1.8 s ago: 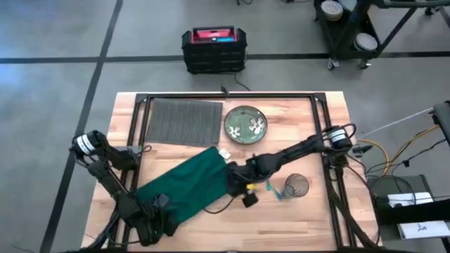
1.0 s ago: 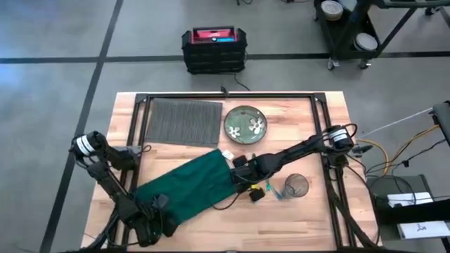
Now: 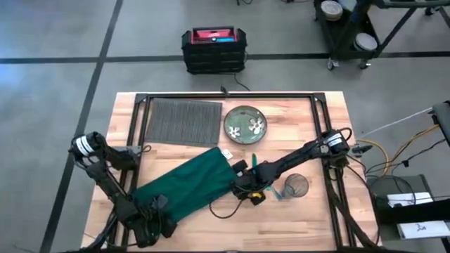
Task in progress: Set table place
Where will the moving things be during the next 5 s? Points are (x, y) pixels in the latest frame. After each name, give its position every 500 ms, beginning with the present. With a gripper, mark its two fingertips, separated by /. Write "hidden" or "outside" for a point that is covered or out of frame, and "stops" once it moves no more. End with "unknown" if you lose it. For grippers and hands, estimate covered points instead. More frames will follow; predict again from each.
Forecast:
green cloth napkin: (182, 191) (182, 194) (182, 195) (182, 195) (182, 195) (183, 195) (186, 198) (189, 200) stops
left gripper: (162, 219)/(165, 222) (161, 221)/(164, 224) (161, 220)/(168, 227) (173, 213)/(185, 223) (187, 207)/(199, 218) (193, 206)/(203, 215) (195, 206)/(201, 211) (197, 204)/(200, 207) stops
right gripper: (231, 182)/(233, 186) (232, 183)/(234, 187) (231, 184)/(234, 190) (231, 182)/(235, 190) (235, 180)/(239, 189) (238, 179)/(241, 189) (240, 180)/(243, 189) (242, 181)/(243, 191) (240, 185)/(241, 195) (237, 186)/(237, 195) (238, 189)/(239, 194)

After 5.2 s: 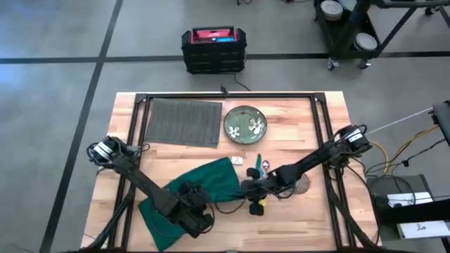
green cloth napkin: (191, 201) (192, 200) (193, 200) (193, 200) (192, 200) (192, 200) (195, 198) (202, 195) (208, 192) stops
left gripper: (197, 204)/(200, 207) (197, 203)/(200, 206) (197, 203)/(200, 206) (197, 204)/(200, 207) (197, 204)/(200, 207) (197, 204)/(200, 207) (196, 204)/(199, 207) (196, 205)/(199, 208) (196, 205)/(199, 208) (198, 210)/(201, 213) (198, 220)/(201, 222)
right gripper: (240, 190)/(240, 193) (243, 186)/(245, 191) (247, 180)/(250, 191) (244, 187)/(245, 198) (239, 190)/(238, 200) (238, 193)/(238, 199) (244, 190)/(245, 193) (250, 183)/(251, 186) (253, 178)/(254, 181) (252, 181)/(253, 184) (244, 186)/(245, 189)

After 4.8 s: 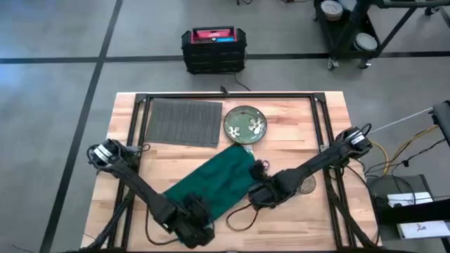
green cloth napkin: (212, 191) (209, 192) (205, 192) (196, 201) (193, 205) (195, 205) (197, 208) (195, 205) (192, 201) (190, 200) (189, 200)
left gripper: (200, 217)/(203, 220) (194, 223)/(196, 226) (187, 229)/(190, 232) (177, 239)/(180, 241) (175, 236)/(181, 242) (176, 224)/(185, 228) (176, 212)/(186, 208) (172, 205)/(181, 203) (167, 200)/(174, 203) (171, 199)/(179, 209) (161, 223)/(172, 235)
right gripper: (249, 184)/(250, 187) (236, 188)/(238, 191) (223, 192)/(226, 196) (223, 190)/(225, 195) (226, 184)/(230, 192) (228, 178)/(233, 187) (231, 171)/(236, 178) (232, 172)/(236, 178) (232, 174)/(236, 180) (232, 181)/(237, 190) (235, 194)/(240, 205)

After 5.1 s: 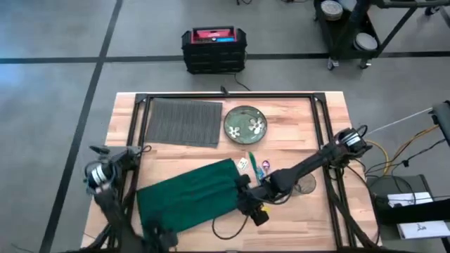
green cloth napkin: (188, 200) (188, 200) (189, 199) (189, 199) (198, 206) (199, 202) (197, 200) (195, 198) (194, 198) (192, 200) (190, 201)
left gripper: (156, 231)/(168, 242) (147, 232)/(158, 242) (147, 232)/(155, 240) (149, 234)/(153, 237) (154, 241)/(157, 244) (150, 231)/(152, 233) (150, 223)/(152, 226) (151, 217)/(154, 220) (151, 212)/(154, 216) (155, 215)/(163, 224) (160, 212)/(169, 225)
right gripper: (236, 197)/(241, 208) (234, 199)/(239, 210) (234, 200)/(239, 209) (235, 203)/(238, 206) (245, 211)/(247, 214) (241, 201)/(243, 203) (235, 188)/(237, 191) (230, 176)/(232, 179) (230, 169)/(232, 173) (230, 173)/(232, 183) (227, 177)/(230, 189)

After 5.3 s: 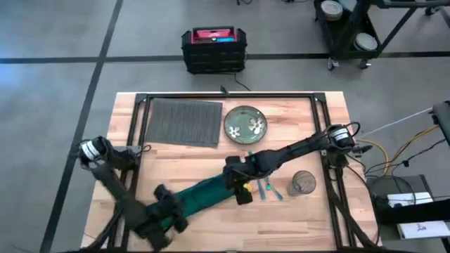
left gripper: (173, 204)/(183, 218) (183, 193)/(192, 204) (184, 193)/(192, 203) (186, 194)/(192, 201) (188, 196)/(191, 199) (188, 196)/(191, 199) (187, 196)/(190, 199) (187, 196)/(190, 199) (187, 196)/(190, 199) (187, 196)/(190, 199) (179, 197)/(183, 203)
right gripper: (224, 176)/(228, 188) (220, 171)/(225, 183) (219, 169)/(223, 180) (219, 167)/(222, 176) (220, 164)/(221, 168) (216, 166)/(217, 170) (214, 166)/(216, 170) (214, 166)/(215, 169) (218, 164)/(219, 168) (221, 163)/(223, 166) (224, 165)/(227, 171)

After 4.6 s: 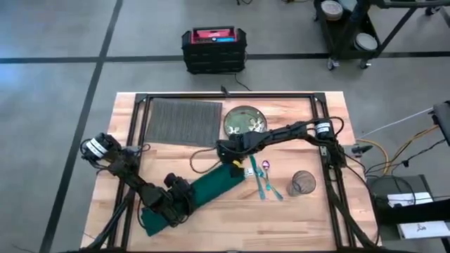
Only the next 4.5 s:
green cloth napkin: (192, 198) (193, 197) (193, 196) (194, 195) (196, 194) (196, 194) (196, 194) (196, 194) (201, 190) (202, 189)
left gripper: (187, 196)/(190, 199) (176, 197)/(181, 204) (166, 199)/(172, 208) (155, 200)/(162, 213) (176, 195)/(182, 208) (186, 194)/(191, 203) (187, 195)/(191, 201) (189, 195)/(192, 199) (199, 189)/(202, 192) (192, 188)/(197, 197)
right gripper: (222, 162)/(224, 166) (224, 166)/(227, 172) (226, 169)/(230, 178) (229, 173)/(233, 184) (236, 173)/(239, 184) (237, 173)/(239, 183) (233, 173)/(236, 180) (231, 171)/(233, 176) stops

